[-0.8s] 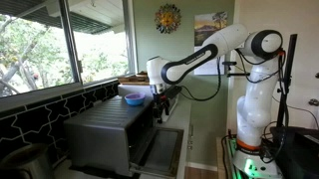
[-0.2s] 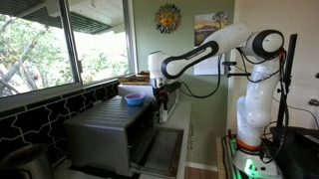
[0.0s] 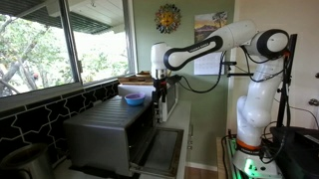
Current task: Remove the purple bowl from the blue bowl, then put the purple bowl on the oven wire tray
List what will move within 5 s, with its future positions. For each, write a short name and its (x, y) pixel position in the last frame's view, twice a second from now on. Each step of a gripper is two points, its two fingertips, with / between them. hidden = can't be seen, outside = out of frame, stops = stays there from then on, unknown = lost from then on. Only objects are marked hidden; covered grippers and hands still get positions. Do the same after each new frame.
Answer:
purple bowl: (135, 98) (135, 98) (135, 98) (134, 98) (133, 98) (133, 98) (133, 98) (133, 98) (131, 94) (130, 89) (146, 100)
gripper: (164, 102)/(157, 108) (161, 90)/(152, 93) (153, 91)/(142, 91) (145, 95)/(139, 95) (143, 91)/(137, 91) (145, 91)/(138, 92) (145, 93)/(139, 93) (142, 93)/(142, 93) (140, 86)/(140, 86) (139, 84)/(139, 84) (151, 89)/(150, 88)

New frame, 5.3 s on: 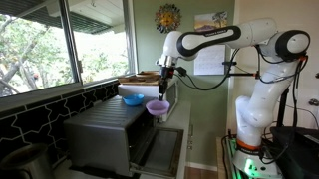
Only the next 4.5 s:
purple bowl: (158, 107) (162, 125) (157, 124) (149, 119) (144, 116) (143, 117) stops
gripper: (160, 100)/(160, 100) (166, 117)/(166, 117) (165, 119)/(165, 119) (157, 115)/(157, 115) (152, 114)/(152, 113) (155, 116)/(149, 114) (167, 110)/(157, 107) (178, 101)/(171, 102) (181, 83)/(180, 85) (178, 77)/(179, 80)

